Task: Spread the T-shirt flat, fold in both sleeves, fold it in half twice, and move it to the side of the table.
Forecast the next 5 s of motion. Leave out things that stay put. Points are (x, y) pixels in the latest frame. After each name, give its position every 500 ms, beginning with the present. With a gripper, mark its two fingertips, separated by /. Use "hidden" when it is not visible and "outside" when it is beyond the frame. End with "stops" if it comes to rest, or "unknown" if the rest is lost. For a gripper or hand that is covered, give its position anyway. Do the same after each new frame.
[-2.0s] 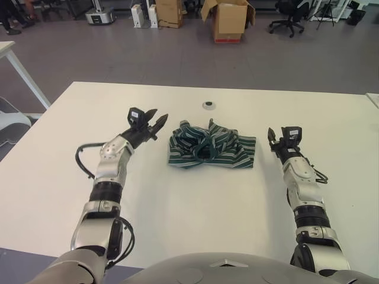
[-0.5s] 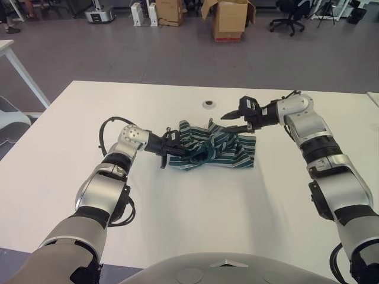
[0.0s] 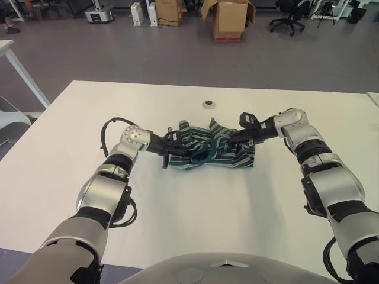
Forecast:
green striped T-shirt: (211, 147) (215, 112) (214, 38) (211, 127) (215, 198) (212, 197) (194, 184) (180, 173) (181, 173) (182, 173) (184, 172)
left gripper: (192, 153)/(191, 154) (167, 71)/(167, 73) outside (157, 116)/(157, 119) (177, 219)/(176, 222) (175, 124)/(177, 132) (150, 101)/(155, 106) (126, 101)/(131, 104) (105, 178)/(108, 180) (113, 188)/(114, 190) (139, 180)/(140, 182)
right gripper: (229, 138)/(227, 141) (261, 61)/(261, 64) outside (281, 120)/(280, 122) (266, 232)/(267, 235) (258, 148)/(257, 153) (255, 137)/(253, 140) (255, 131)/(251, 133) (264, 143)/(260, 144) stops

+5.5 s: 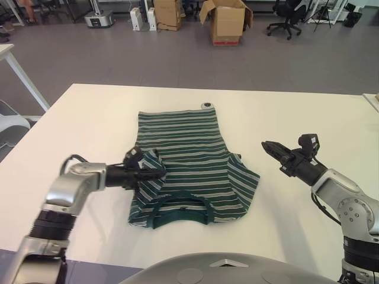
green striped T-shirt: (187, 170) (190, 171) (193, 172) (196, 173) (194, 174) (193, 176) (191, 176) (190, 176) (190, 176) (198, 197) (198, 176)
left gripper: (166, 172)/(166, 174) (159, 152)/(159, 154) (152, 132)/(153, 135) (148, 125)/(149, 126) (151, 166)/(155, 161) (154, 207)/(161, 197) (149, 219)/(155, 206) (142, 213)/(146, 203) (159, 208)/(161, 204) (174, 246)/(176, 244) (167, 174)/(168, 175)
right gripper: (266, 141)/(262, 143) (258, 147)/(255, 150) (251, 154)/(249, 157) (245, 163)/(243, 165) (246, 184)/(242, 178) (248, 205)/(241, 192) (241, 209)/(236, 198) (235, 207)/(233, 204) (234, 206)/(231, 203) (249, 231)/(251, 235) (236, 157)/(237, 160)

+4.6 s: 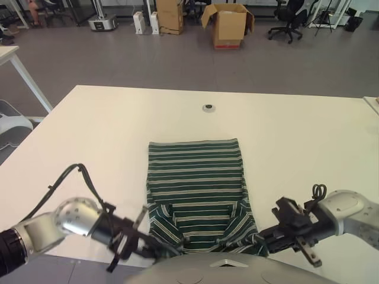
green striped T-shirt: (200, 202) (197, 169) (198, 160) (198, 151) (197, 152) (197, 164) (195, 167) (198, 176) (202, 191) (206, 206) (207, 171)
left gripper: (176, 256)/(179, 254) (165, 153)/(165, 156) (172, 152)/(173, 151) (179, 150)/(180, 147) (189, 158)/(192, 158) (194, 177)/(195, 181) (163, 181)/(164, 176) (164, 202)/(166, 195) (170, 223)/(173, 219) (177, 244)/(179, 243) (174, 156)/(174, 159)
right gripper: (253, 238)/(256, 243) (232, 137)/(232, 140) (229, 138)/(228, 143) (227, 140)/(224, 147) (231, 146)/(230, 151) (227, 136)/(225, 142) (232, 158)/(230, 164) (251, 166)/(248, 171) (242, 198)/(239, 199) (233, 230)/(230, 228) (245, 157)/(245, 160)

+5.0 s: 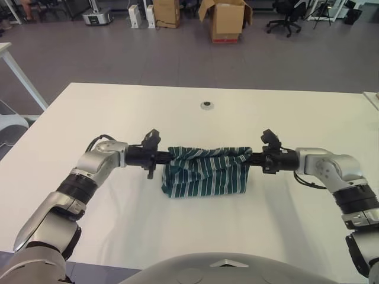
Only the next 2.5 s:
green striped T-shirt: (207, 171) (195, 154) (150, 152) (105, 150) (78, 149) (77, 150)
left gripper: (174, 156)/(174, 159) (171, 122)/(174, 125) (167, 120)/(171, 122) (163, 119)/(168, 118) (158, 117)/(163, 115) (149, 114)/(154, 111)
right gripper: (245, 157)/(245, 160) (233, 130)/(231, 132) (245, 123)/(241, 123) (257, 115)/(251, 114) (265, 110)/(258, 108) (266, 109)/(259, 107)

